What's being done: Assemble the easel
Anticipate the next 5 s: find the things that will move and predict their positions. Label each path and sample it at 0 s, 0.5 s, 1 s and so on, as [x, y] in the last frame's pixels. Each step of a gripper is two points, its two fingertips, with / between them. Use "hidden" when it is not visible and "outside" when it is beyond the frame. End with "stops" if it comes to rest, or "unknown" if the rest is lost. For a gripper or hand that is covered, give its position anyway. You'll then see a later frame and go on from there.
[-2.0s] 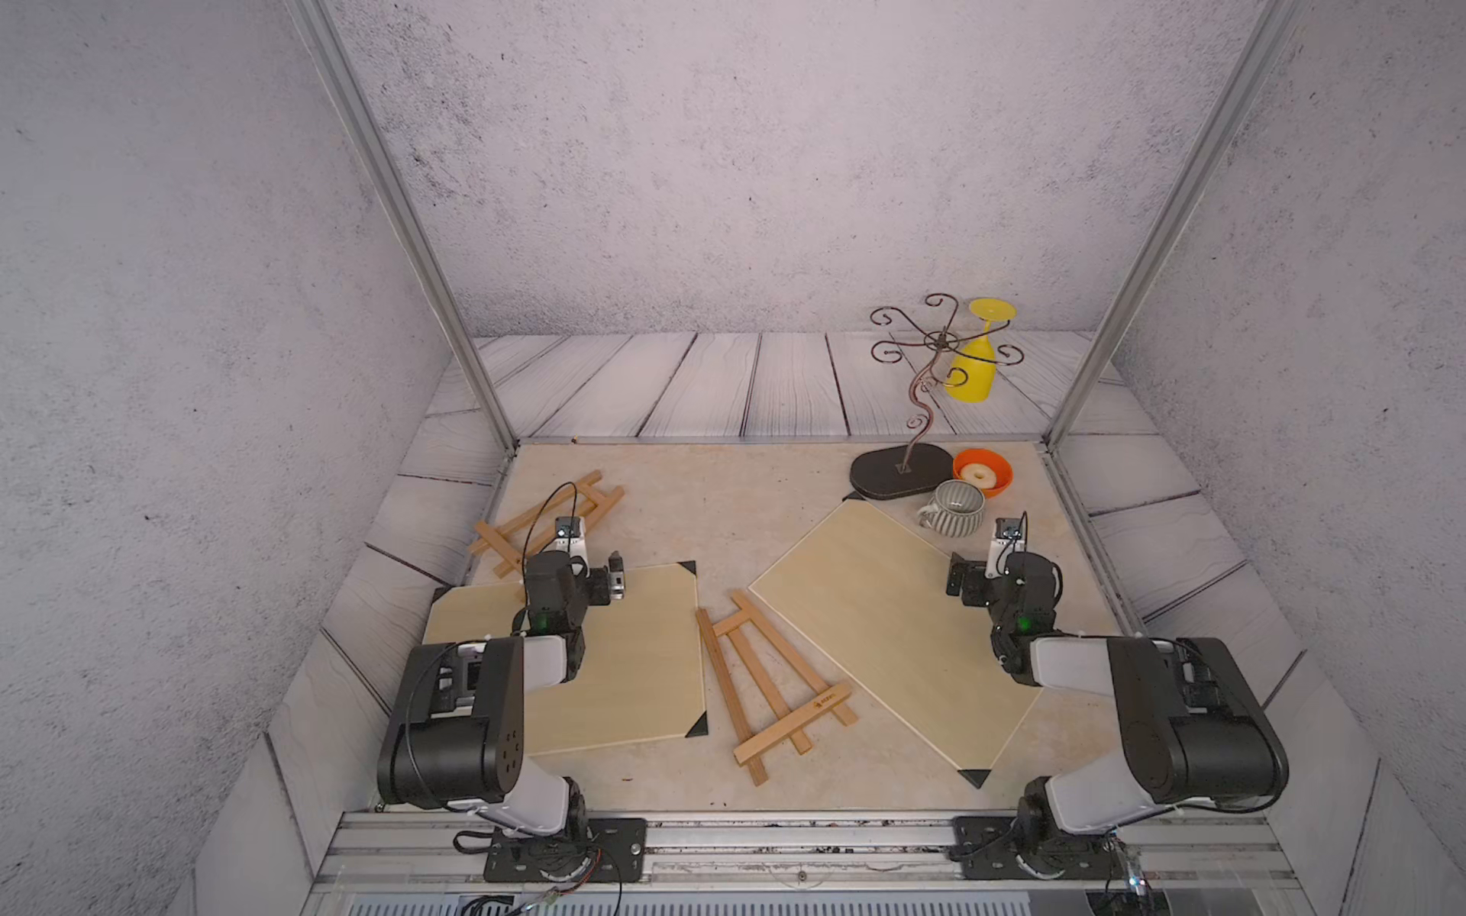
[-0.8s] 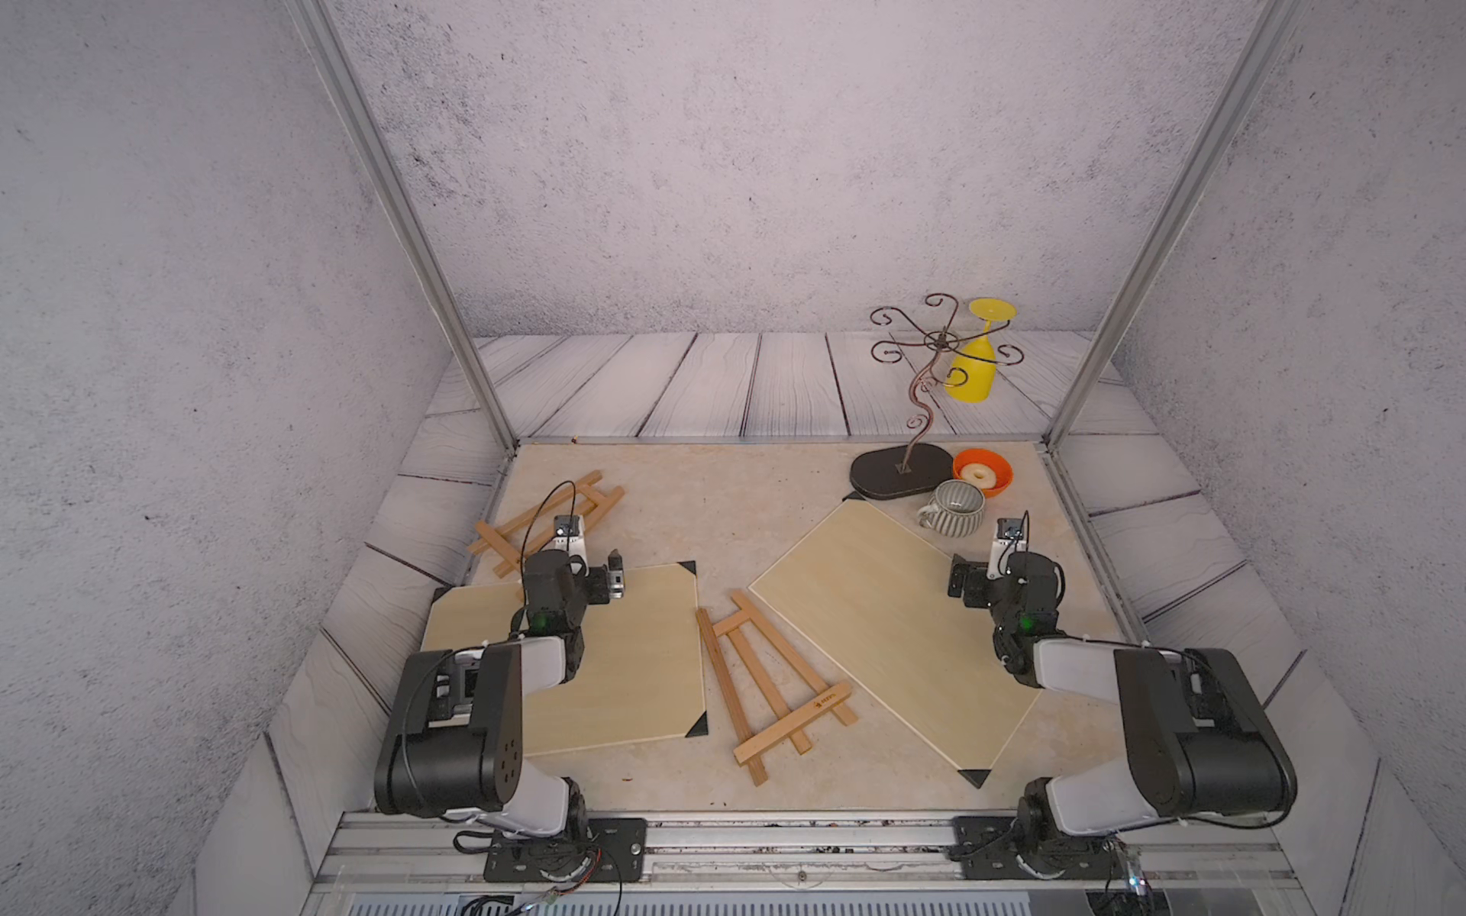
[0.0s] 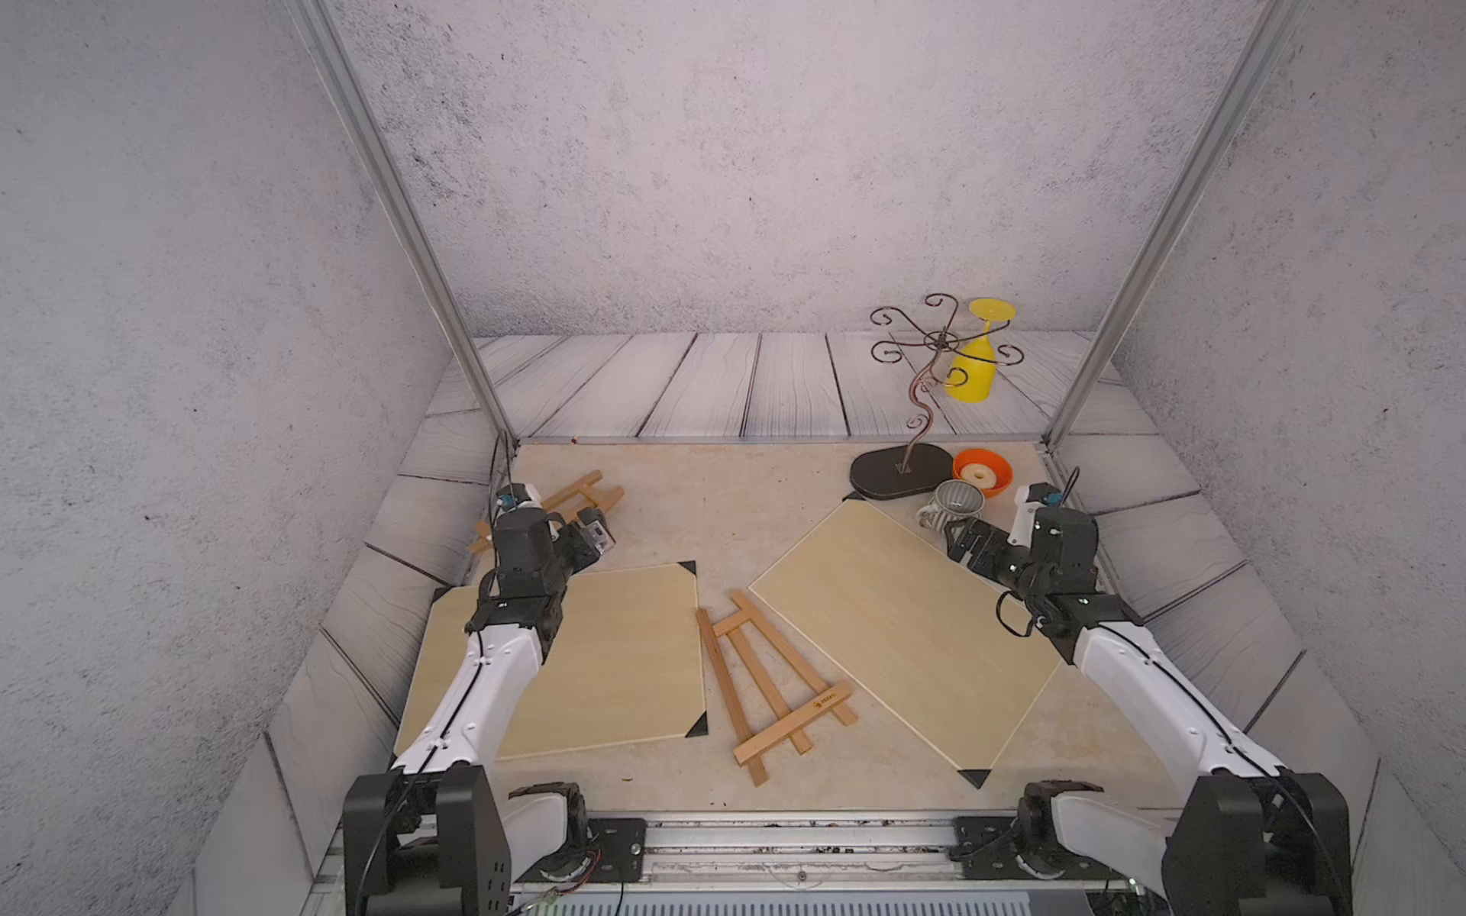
small wooden easel: [550, 522] [550, 522] [551, 522] [556, 523] [565, 521] [575, 515] [590, 504] [598, 465] [628, 488] [661, 506] [670, 514]
robot's left gripper: [551, 541]/[600, 514] [567, 521]/[617, 511] [563, 522]/[605, 521] [573, 536]/[605, 536] [584, 532]/[605, 532] [605, 516]/[618, 518] [624, 500]/[634, 502] [616, 440]/[628, 439] [650, 466]/[661, 464] [679, 484]/[690, 483] [686, 494]/[696, 492]
robot's right gripper: [947, 526]/[995, 548] [829, 547]/[875, 552] [791, 550]/[837, 551] [788, 550]/[834, 550] [791, 551]/[838, 551] [797, 553]/[845, 554] [804, 550]/[853, 551] [809, 532]/[860, 531] [777, 498]/[822, 490] [721, 533]/[762, 508] [710, 536]/[754, 508]

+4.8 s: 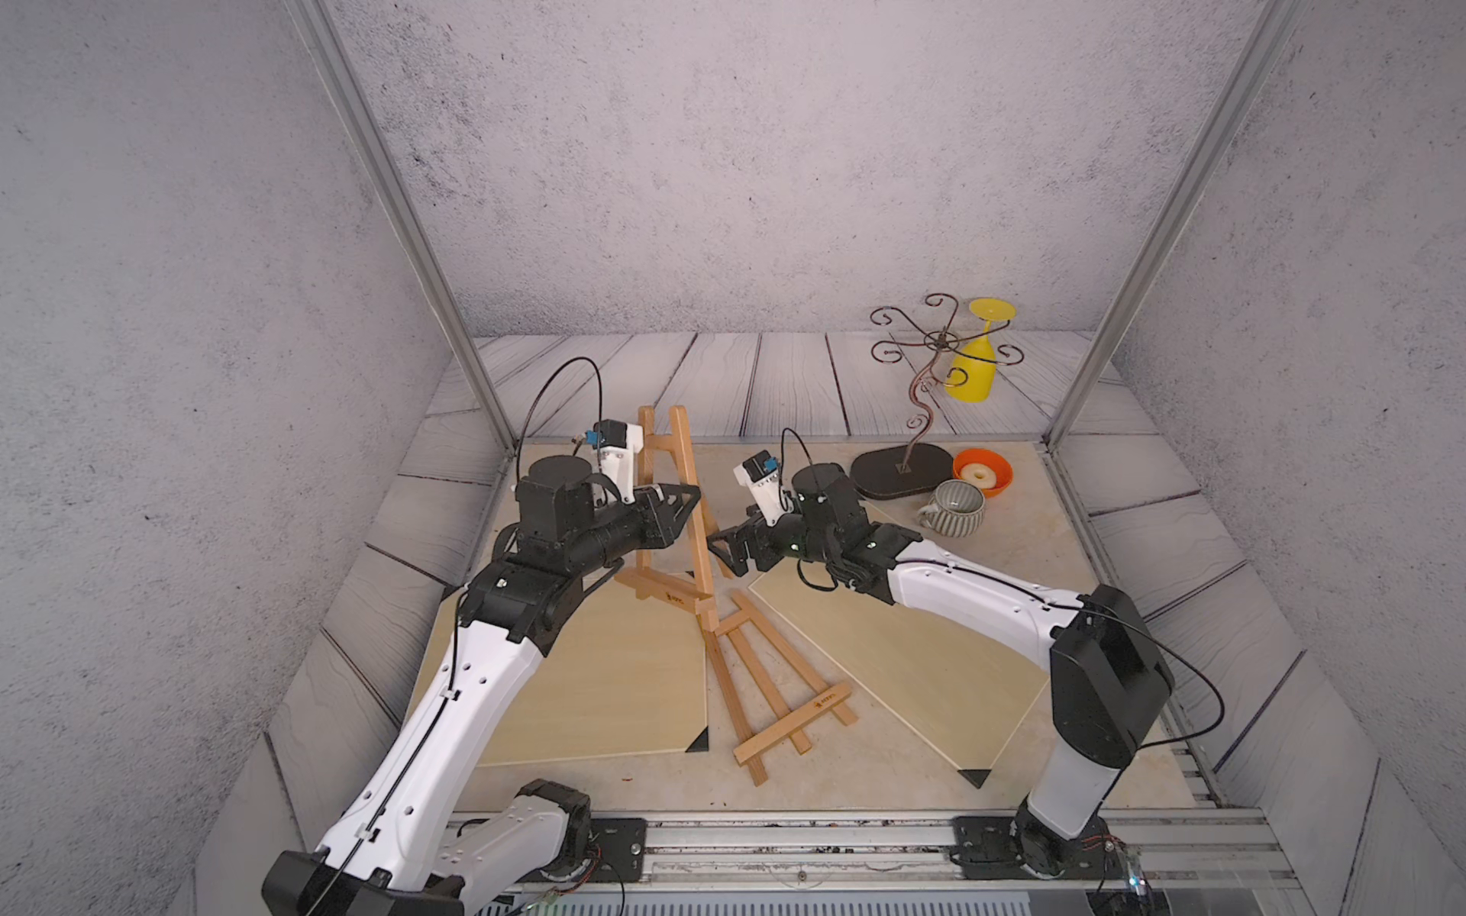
small wooden easel: [669, 515] [673, 511] [676, 508] [679, 495] [680, 466] [686, 451] stops
robot's left gripper: [687, 492]/[697, 491] [688, 503]/[698, 501] [693, 502]/[703, 501] [695, 480]/[706, 478] [697, 443]/[708, 443] [704, 432]/[714, 431] [709, 435]/[729, 434] [693, 424]/[728, 420] [681, 459]/[715, 458] [635, 465]/[667, 469] [648, 450]/[673, 455]
robot's right gripper: [705, 541]/[745, 512] [727, 520]/[776, 494] [745, 497]/[796, 474] [767, 509]/[818, 490] [794, 510]/[846, 499] [802, 509]/[856, 499] [805, 510]/[859, 501] [806, 516]/[860, 508] [804, 521]/[857, 516] [789, 509]/[840, 505] [782, 507]/[833, 502]

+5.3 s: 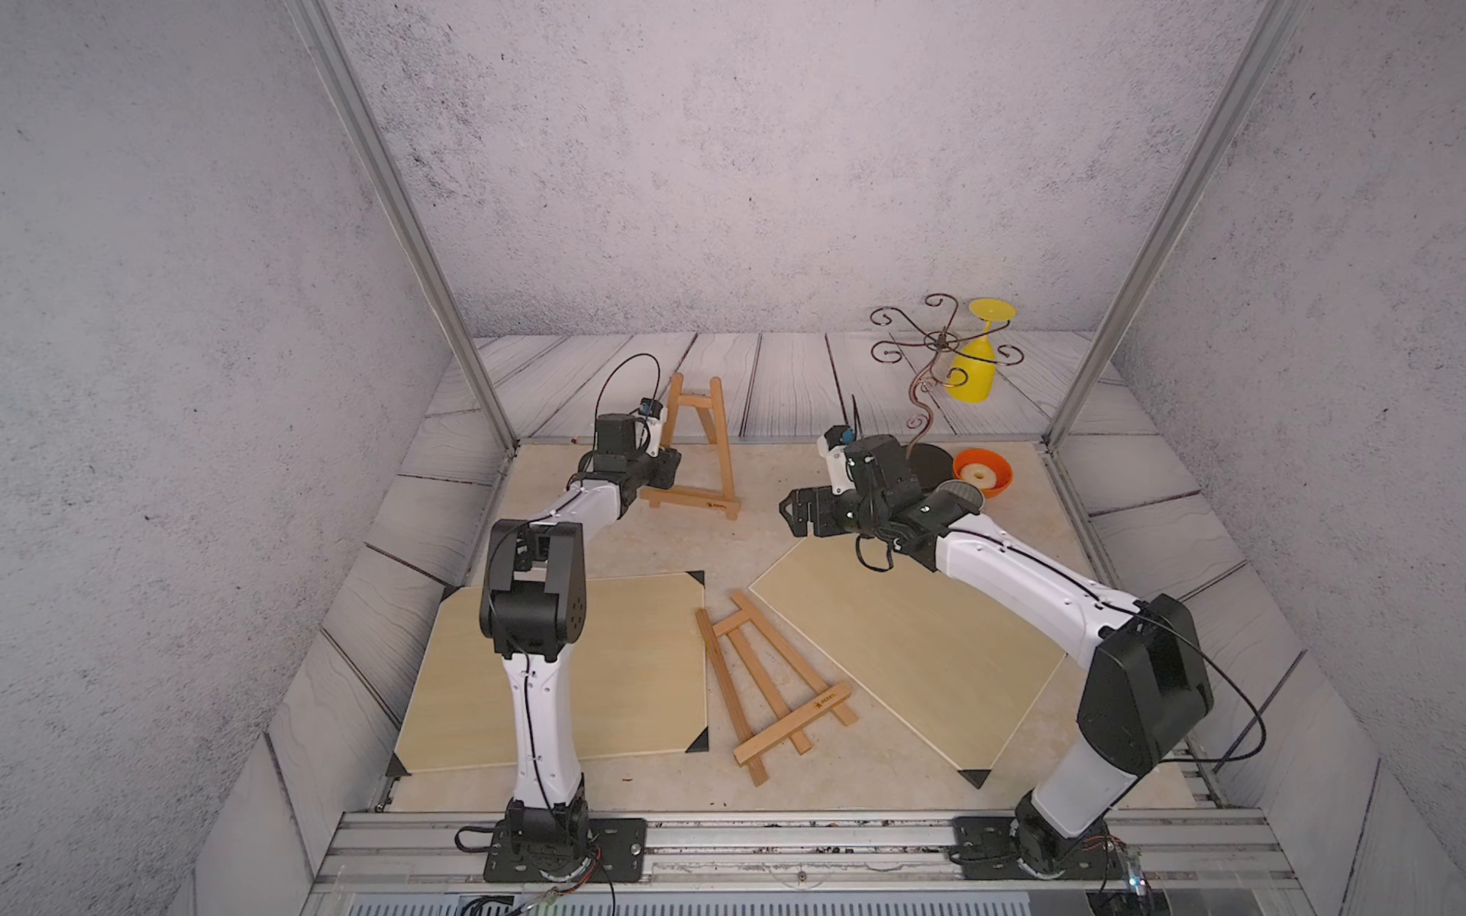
small wooden easel: [696, 451] [700, 443] [701, 440] [701, 440] [702, 442] [705, 447] [710, 454] [722, 469] stops
robot's left gripper: [658, 451]/[679, 455] [655, 450]/[675, 453] [649, 438]/[674, 443] [658, 445]/[679, 449] [667, 442]/[675, 445] [664, 445]/[673, 447] [676, 461]/[686, 463] [674, 466]/[696, 470] [647, 486]/[682, 485] [633, 549]/[673, 539] [630, 571]/[671, 559]
robot's right gripper: [782, 506]/[833, 500] [781, 505]/[833, 498] [783, 506]/[835, 499] [784, 507]/[836, 500] [784, 508]/[836, 500] [784, 508]/[836, 500] [784, 508]/[836, 501] [786, 518]/[838, 511] [770, 577]/[822, 562] [765, 646]/[801, 627] [780, 652]/[794, 643]

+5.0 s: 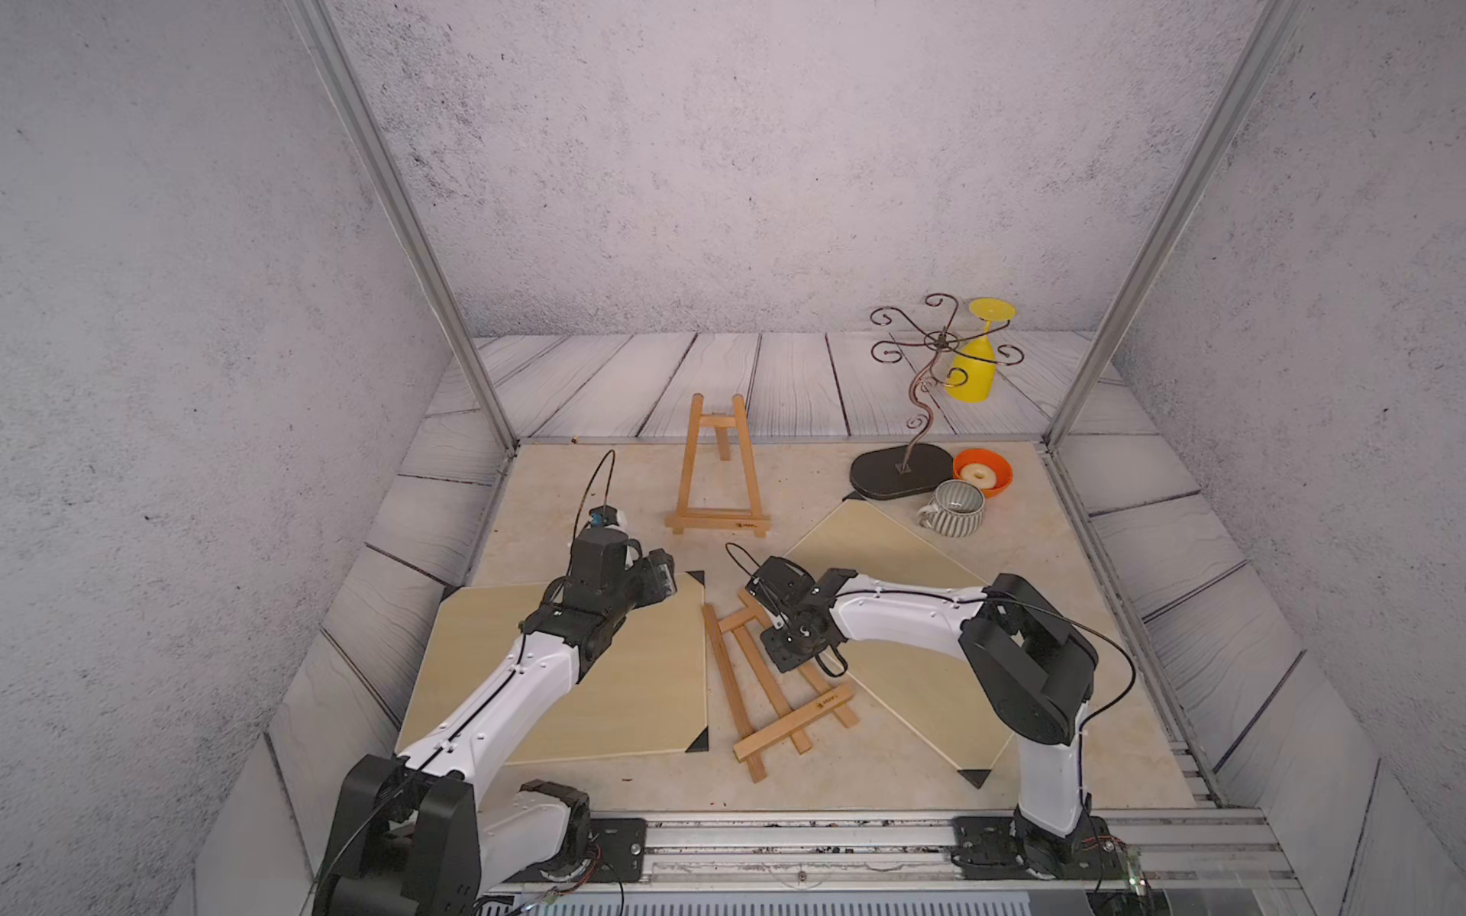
small wooden easel: [774, 682] [813, 674] [843, 659] stops
wooden board with black corners: [561, 669] [561, 669] [561, 669] [561, 669] [561, 669] [561, 669] [566, 652] [577, 626] stops
robot's left gripper: [630, 572]/[670, 560] [606, 575]/[649, 560] [566, 587]/[611, 563] [523, 609]/[568, 576] [484, 606]/[530, 578] [474, 599]/[522, 567] [468, 602]/[516, 571] [451, 613]/[499, 583] [443, 636]/[489, 604] [439, 664]/[478, 626] [444, 667]/[481, 629]
robot's right gripper: [781, 652]/[794, 644] [824, 645]/[834, 639] [863, 636]/[895, 625] [760, 652]/[803, 622] [700, 688]/[743, 646] [665, 743]/[701, 684] [671, 727]/[707, 672] [703, 659]/[747, 620] [684, 654]/[732, 618] [673, 620]/[725, 607] [677, 620]/[729, 612]

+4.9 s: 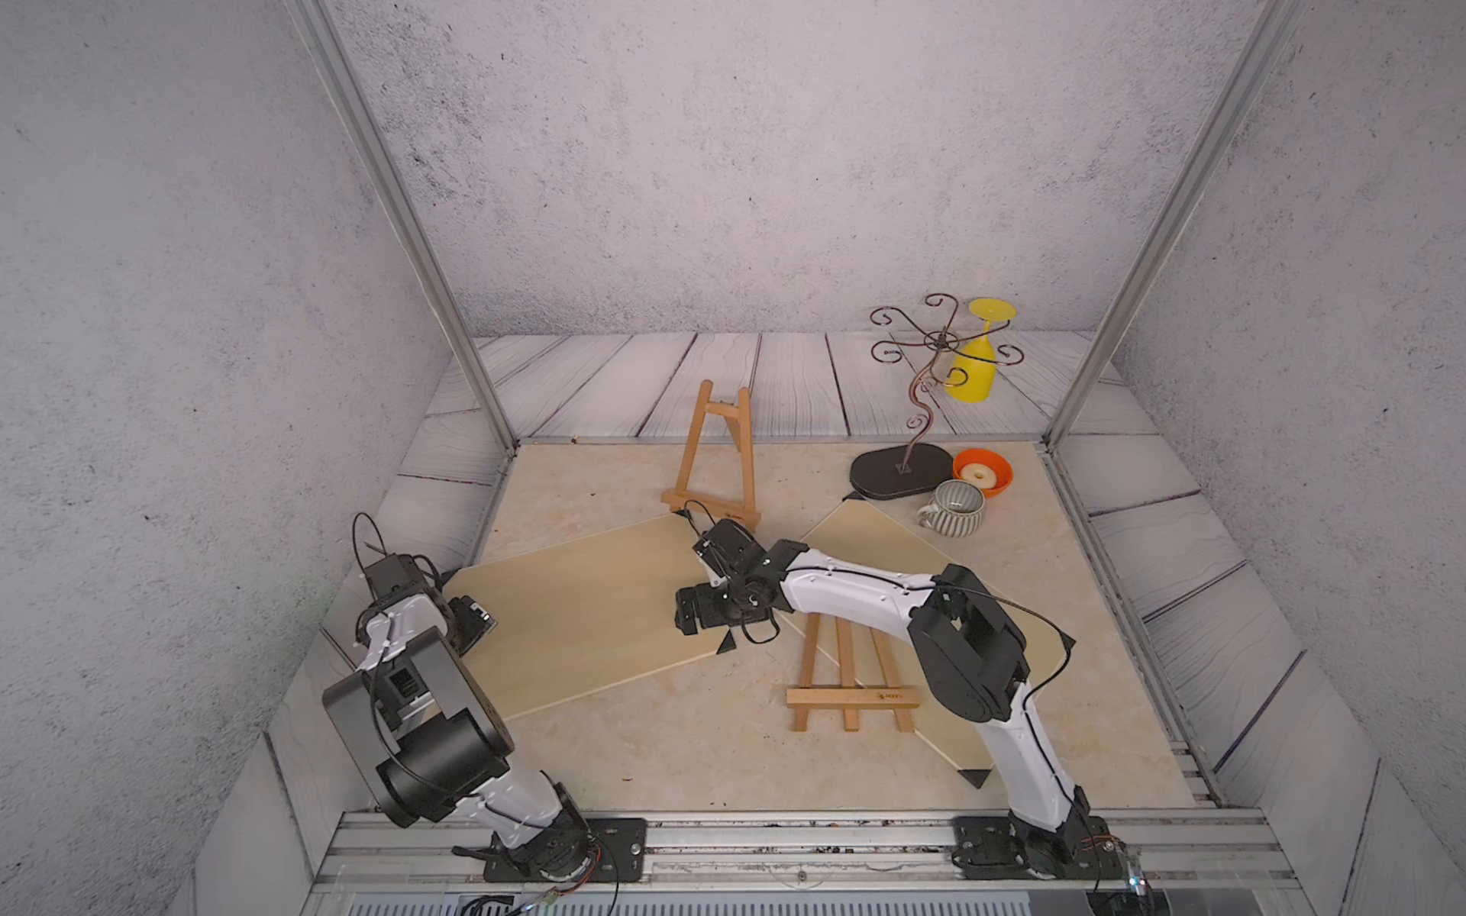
robot's left gripper: [444, 667]/[481, 629] [444, 680]/[480, 643] [436, 697]/[473, 660] [443, 692]/[475, 657] [465, 663]/[492, 636] [499, 656]/[525, 631] [463, 671]/[491, 641] [458, 666]/[485, 638] [465, 656]/[492, 631] [478, 647]/[502, 624] [489, 653]/[514, 629]
robot's right gripper: [677, 621]/[728, 612] [680, 625]/[731, 617] [680, 631]/[731, 623] [675, 636]/[724, 630] [692, 653]/[743, 651] [688, 619]/[735, 620] [707, 627]/[758, 628] [704, 636]/[754, 638] [694, 633]/[741, 644] [695, 631]/[737, 649] [702, 601]/[743, 617]

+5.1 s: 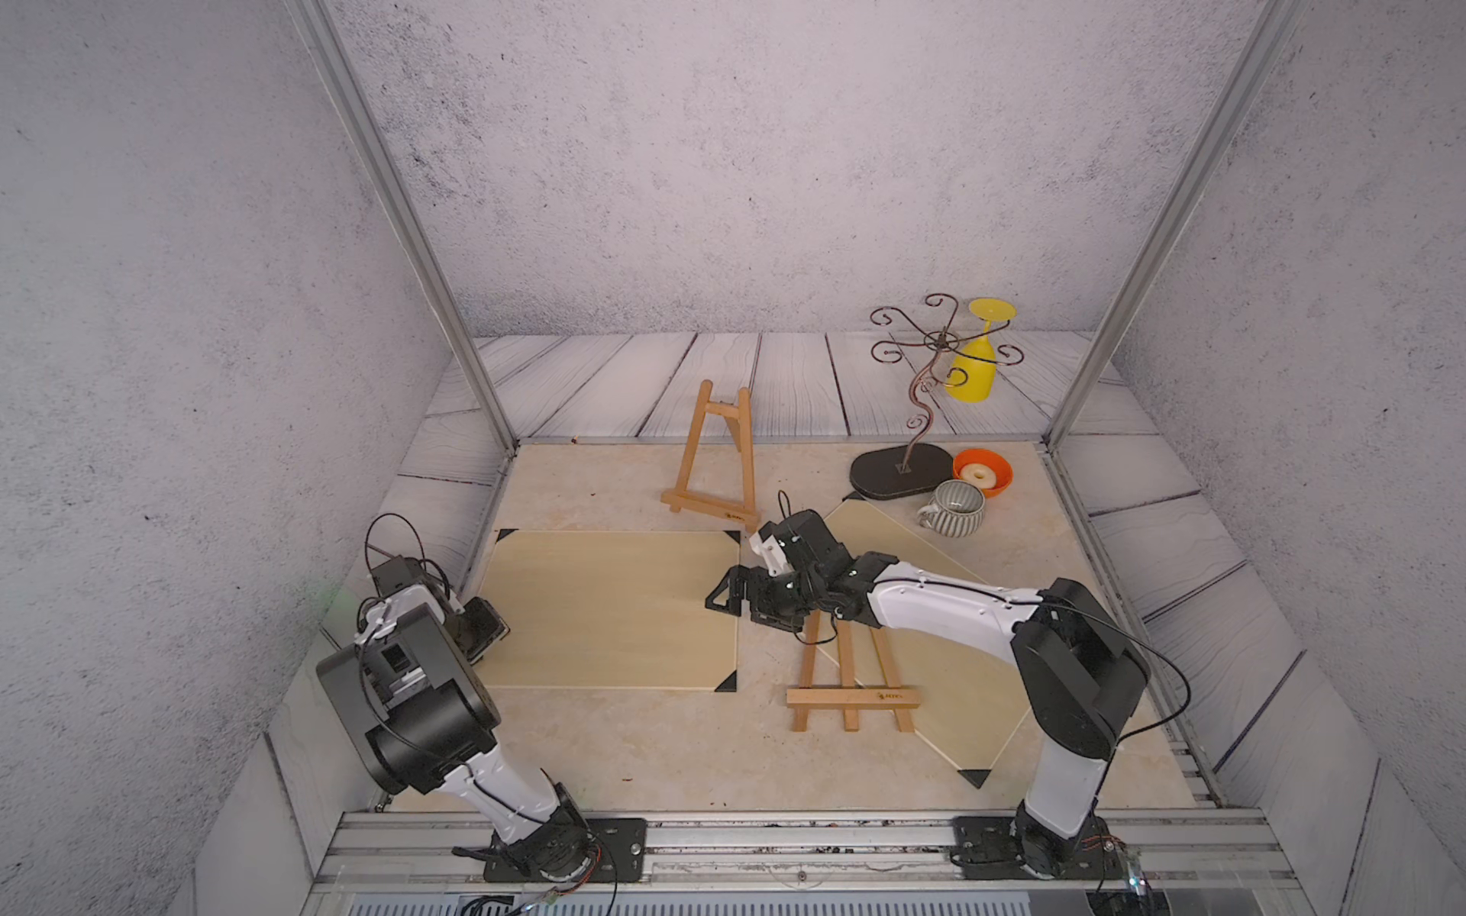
robot's left gripper: [481, 655]/[508, 631] [453, 641]/[482, 618] [465, 644]/[493, 621] [475, 643]/[503, 622] [481, 640]/[508, 619] [474, 635]/[502, 615] [475, 635]/[503, 615] [505, 631]/[531, 613] [509, 632]/[535, 613] [474, 628]/[504, 609] [476, 627]/[505, 609]
robot's right gripper: [706, 604]/[749, 617] [711, 617]/[756, 627] [714, 621]/[760, 632] [728, 618]/[776, 631] [707, 606]/[749, 625] [706, 604]/[741, 629] [710, 611]/[742, 637] [712, 604]/[744, 626] [724, 605]/[761, 621] [721, 616]/[765, 630] [715, 621]/[759, 636]

